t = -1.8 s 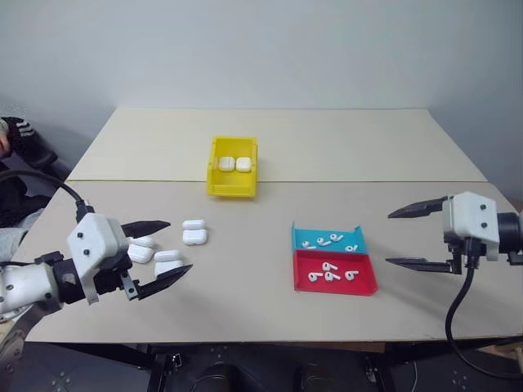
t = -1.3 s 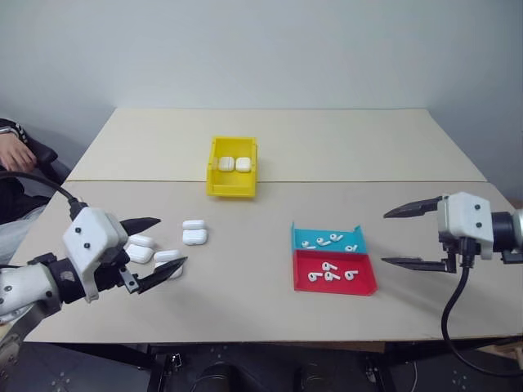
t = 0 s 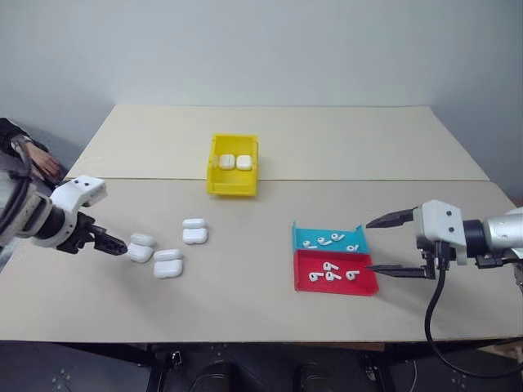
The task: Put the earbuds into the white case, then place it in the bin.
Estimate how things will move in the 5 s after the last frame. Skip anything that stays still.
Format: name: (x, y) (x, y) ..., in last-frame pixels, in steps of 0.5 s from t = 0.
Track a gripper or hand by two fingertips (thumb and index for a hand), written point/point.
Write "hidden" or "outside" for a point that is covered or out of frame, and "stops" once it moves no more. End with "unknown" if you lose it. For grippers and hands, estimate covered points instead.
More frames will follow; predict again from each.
white earbud case: (139, 249) (139, 249) (139, 249) (138, 247) (137, 245) (167, 228) (211, 219) (228, 253) (235, 261) stops
left gripper: (123, 243)/(127, 250) (137, 244)/(143, 252) (148, 246)/(155, 255) (144, 245)/(152, 255) (140, 244)/(148, 255) (165, 226)/(182, 240) (203, 212)/(230, 237) (224, 237)/(243, 272) (233, 244)/(249, 282) stops
right gripper: (365, 226)/(365, 267) (366, 229)/(364, 269) (367, 227)/(365, 267) (367, 228)/(365, 268) (368, 229)/(365, 269) (362, 232)/(366, 274) (353, 241)/(369, 283) (348, 251)/(363, 282) (347, 259)/(356, 283) (346, 264)/(353, 283) (346, 266)/(352, 282)
human hand: (60, 167)/(54, 179) (47, 170)/(37, 180) (43, 169)/(34, 185) (45, 169)/(38, 185) (47, 170)/(42, 185) outside outside (14, 161)/(11, 172) (14, 170)/(11, 180) outside outside

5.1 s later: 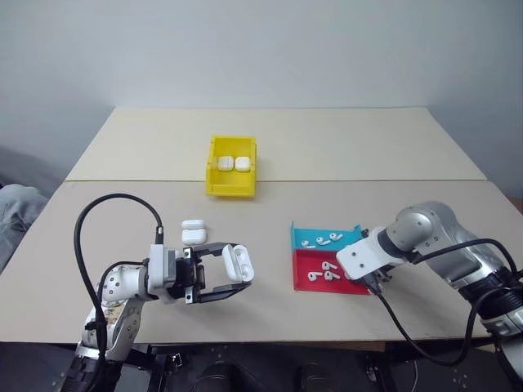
white earbud case: (238, 263) (238, 262) (242, 254) (258, 238) (262, 237) (264, 239) (266, 241) (252, 258) (242, 271) (241, 275) (243, 277)
white earbud: (351, 274) hidden (344, 257) (339, 192) (293, 202) (274, 219) (271, 227) (257, 247) (246, 261) (245, 266) (246, 267)
left gripper: (235, 246)/(252, 283) (236, 245)/(252, 282) (239, 238)/(256, 274) (255, 220)/(273, 262) (260, 217)/(275, 264) (262, 218)/(276, 267) (264, 219)/(277, 268) (251, 238)/(260, 281) (245, 252)/(249, 292) (244, 258)/(249, 296) (245, 259)/(251, 297)
right gripper: (346, 267)/(352, 281) (346, 269)/(350, 278) (343, 257)/(345, 265) (334, 185)/(333, 200) (287, 193)/(286, 210) (268, 210)/(267, 228) (267, 214)/(266, 236) (292, 209)/(291, 229) (318, 214)/(321, 229) (322, 224)/(329, 237) (323, 229)/(330, 240)

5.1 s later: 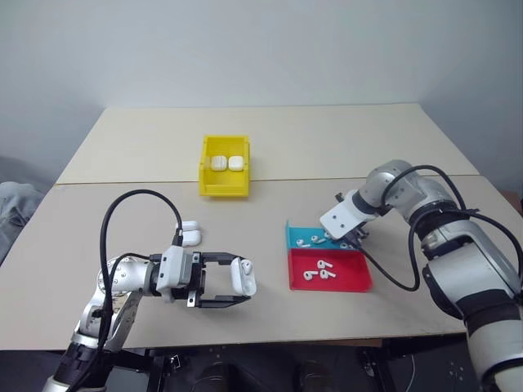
white earbud case: (244, 277) (245, 276) (246, 276) (246, 275) (246, 275) (246, 273) (248, 269) (272, 221) (288, 210) (290, 215) (291, 218)
white earbud: (247, 267) (249, 266) (249, 266) (249, 266) (249, 265) (250, 264) (251, 259) (275, 212) (292, 199) (293, 204) (294, 208)
white earbud: (330, 235) (330, 235) (330, 235) (330, 235) (328, 235) (326, 232) (324, 225) (356, 150) (335, 186) (308, 210) (302, 219)
left gripper: (245, 259)/(251, 297) (246, 259)/(253, 297) (247, 258)/(253, 296) (247, 257)/(253, 295) (247, 257)/(253, 295) (248, 256)/(253, 293) (249, 252)/(256, 287) (268, 205)/(285, 245) (284, 193)/(302, 237) (286, 197)/(304, 241) (288, 201)/(306, 245)
right gripper: (323, 229)/(330, 240) (323, 229)/(330, 240) (323, 229)/(329, 239) (322, 230)/(328, 239) (322, 230)/(326, 238) (321, 228)/(325, 235) (320, 220)/(324, 229) (357, 142)/(351, 155) (338, 177)/(332, 189) (309, 201)/(303, 215) (302, 209)/(296, 225)

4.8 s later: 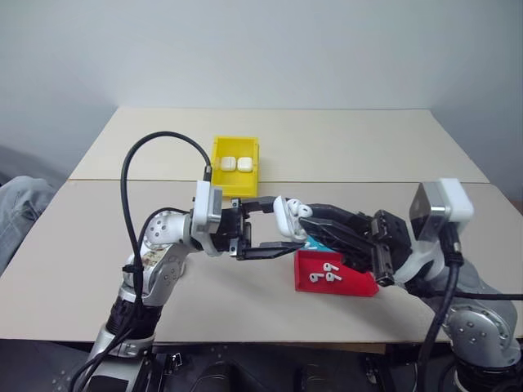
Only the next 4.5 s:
white earbud case: (291, 218) (290, 219) (295, 222) (300, 226) (306, 230) (305, 220) hidden hidden (235, 176) (235, 176)
white earbud: (294, 207) (294, 208) (298, 212) (304, 216) hidden hidden hidden hidden hidden hidden
white earbud: (303, 215) (299, 225) (302, 231) (308, 235) hidden hidden hidden hidden hidden hidden
left gripper: (288, 201)/(306, 244) (288, 202)/(306, 246) (293, 205)/(308, 247) (299, 208)/(312, 248) (303, 210)/(315, 250) (300, 202)/(313, 239) (265, 161)/(280, 176) (244, 145)/(260, 155) (244, 159)/(262, 183) (240, 179)/(255, 215)
right gripper: (304, 206)/(298, 220) (298, 213)/(293, 233) (296, 210)/(293, 225) (295, 205)/(295, 212) (288, 213)/(288, 217) (305, 189)/(305, 193) (325, 176)/(325, 180) (336, 195)/(336, 199) (349, 219)/(349, 222) (366, 232)/(366, 235)

